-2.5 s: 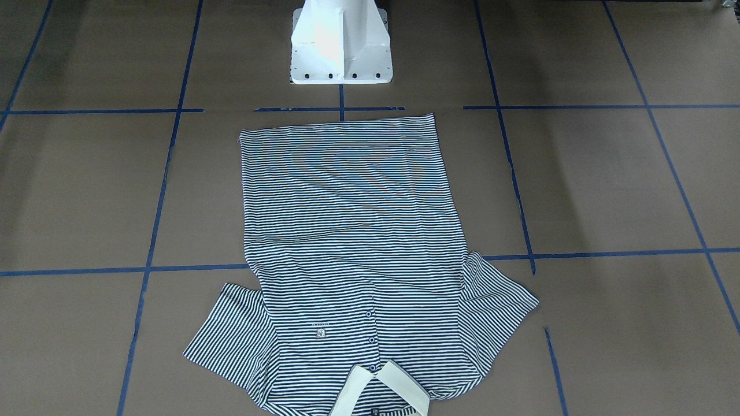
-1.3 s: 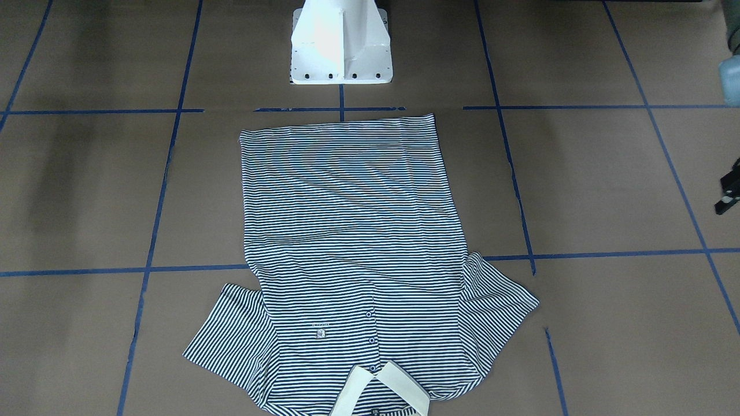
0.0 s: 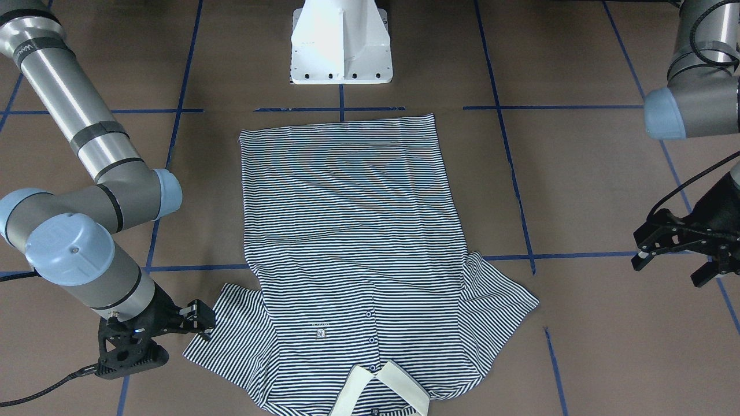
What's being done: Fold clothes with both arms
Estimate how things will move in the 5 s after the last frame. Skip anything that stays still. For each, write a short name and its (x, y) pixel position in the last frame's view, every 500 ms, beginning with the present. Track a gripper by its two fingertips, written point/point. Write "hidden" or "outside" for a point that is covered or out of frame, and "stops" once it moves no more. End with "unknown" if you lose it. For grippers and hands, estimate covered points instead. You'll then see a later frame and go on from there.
robot's right gripper: (208, 338)/(158, 351) (210, 345)/(164, 358) (215, 348)/(175, 359) (212, 348)/(176, 358) (202, 352)/(185, 356) (200, 353)/(199, 354) (240, 335)/(239, 336) (294, 327)/(293, 328) (311, 338)/(310, 338) (325, 332)/(325, 333) (337, 327)/(325, 332)

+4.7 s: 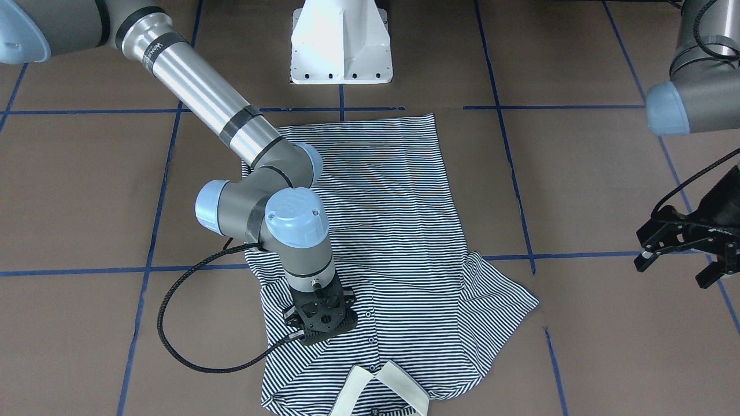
robot's left gripper: (697, 284)/(639, 268) (693, 284)/(636, 270) (638, 284)/(587, 281) (550, 283)/(508, 290) (552, 293)/(513, 300) (551, 296)/(513, 302) (544, 299)/(513, 304) (531, 303)/(519, 305) (509, 299)/(508, 299) (450, 302)/(450, 302) (420, 327)/(418, 327)
robot's right gripper: (329, 330)/(328, 330) (340, 327)/(316, 336) (315, 335)/(264, 347) (239, 306)/(185, 312) (214, 292)/(162, 297) (215, 291)/(163, 295) (214, 291)/(163, 295) (213, 292)/(162, 296) (211, 293)/(160, 297) (198, 295)/(147, 300) (191, 297)/(140, 302)

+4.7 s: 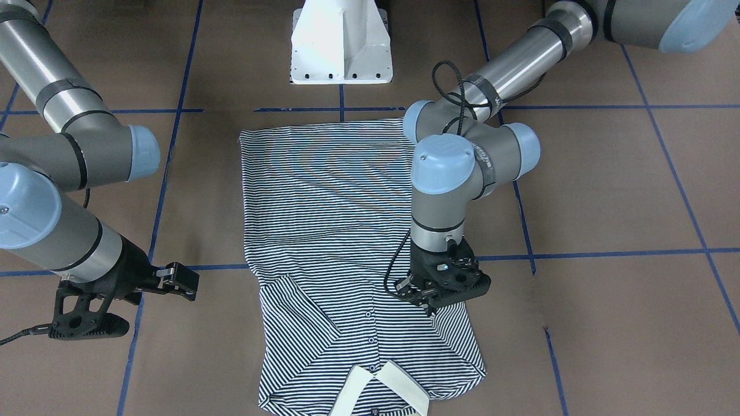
robot's left gripper: (432, 312)/(431, 312) (422, 326)/(407, 330) (437, 296)/(393, 301) (461, 229)/(419, 231) (466, 181)/(425, 179) (465, 175)/(424, 174) (466, 176)/(425, 174) (465, 176)/(424, 174) (465, 175)/(424, 173) (464, 174)/(423, 172) (448, 147)/(413, 151)
robot's right gripper: (193, 296)/(143, 301) (190, 297)/(140, 302) (192, 286)/(143, 290) (219, 214)/(177, 215) (250, 152)/(212, 152) (256, 133)/(219, 133) (261, 135)/(224, 134) (263, 136)/(229, 136) (252, 138)/(244, 138) (247, 138)/(246, 138) (249, 132)/(248, 132)

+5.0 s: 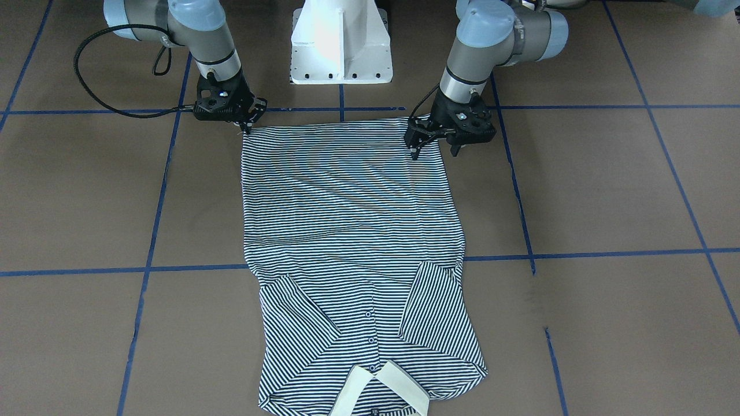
striped polo shirt: (360, 267) (360, 267) (360, 267) (360, 267) (360, 267) (360, 267) (360, 267) (360, 267) (352, 240) (345, 212) (340, 201)
robot's left gripper: (448, 150)/(413, 153) (449, 120)/(416, 126) (447, 113)/(415, 120) (443, 111)/(412, 118) (436, 115)/(411, 121) (431, 120)/(414, 124) (426, 122)/(420, 124) (421, 122)/(421, 122) (422, 108)/(421, 108) (413, 69)/(412, 69) (415, 51)/(414, 51)
robot's right gripper: (249, 132)/(248, 132) (249, 131)/(249, 131) (250, 131)/(249, 131) (250, 131)/(249, 131) (249, 132)/(248, 132) (248, 133)/(247, 133) (247, 132)/(246, 132) (248, 132)/(247, 132) (245, 116)/(244, 116) (240, 67)/(239, 67) (245, 47)/(244, 47)

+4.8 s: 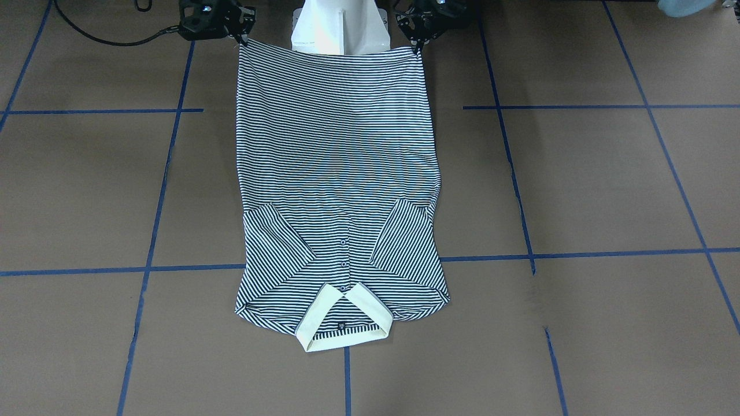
striped polo shirt: (340, 194) (340, 213) (341, 232) (342, 243) (343, 252) (343, 256) stops
robot's left gripper: (415, 53)/(414, 53) (412, 54)/(411, 55) (425, 111)/(424, 111) (437, 167)/(436, 167) (458, 231)/(457, 231) (468, 259)/(467, 259) (467, 272)/(466, 272) (461, 273)/(458, 274) (475, 267)/(446, 275) (484, 251)/(444, 261) (473, 236)/(434, 243)
robot's right gripper: (245, 44)/(244, 45) (248, 73)/(247, 73) (237, 144)/(236, 144) (236, 207)/(235, 207) (238, 281)/(237, 281) (222, 311)/(221, 311) (231, 312)/(230, 312) (239, 308)/(238, 308) (256, 300)/(223, 297) (261, 240)/(220, 239) (263, 207)/(224, 207)

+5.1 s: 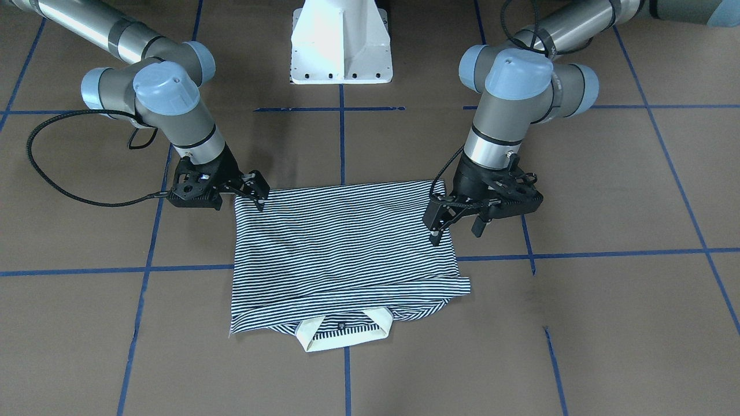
striped polo shirt: (343, 260) (343, 260) (343, 260) (343, 260) (340, 258) (336, 255) (309, 220) (269, 164) stops
robot's left gripper: (472, 234)/(433, 242) (470, 232)/(431, 239) (468, 231)/(429, 238) (467, 231)/(428, 238) (463, 232)/(424, 238) (462, 230)/(422, 236) (452, 223)/(413, 229) (441, 214)/(402, 218) (406, 181)/(374, 188) (389, 151)/(362, 163) (388, 143)/(362, 157)
robot's right gripper: (265, 204)/(226, 204) (267, 198)/(230, 198) (257, 201)/(233, 201) (253, 201)/(236, 200) (241, 203)/(240, 203) (224, 178)/(223, 178) (218, 100)/(217, 100) (236, 65)/(231, 65) (250, 89)/(221, 87) (247, 105)/(211, 103) (245, 108)/(210, 105)

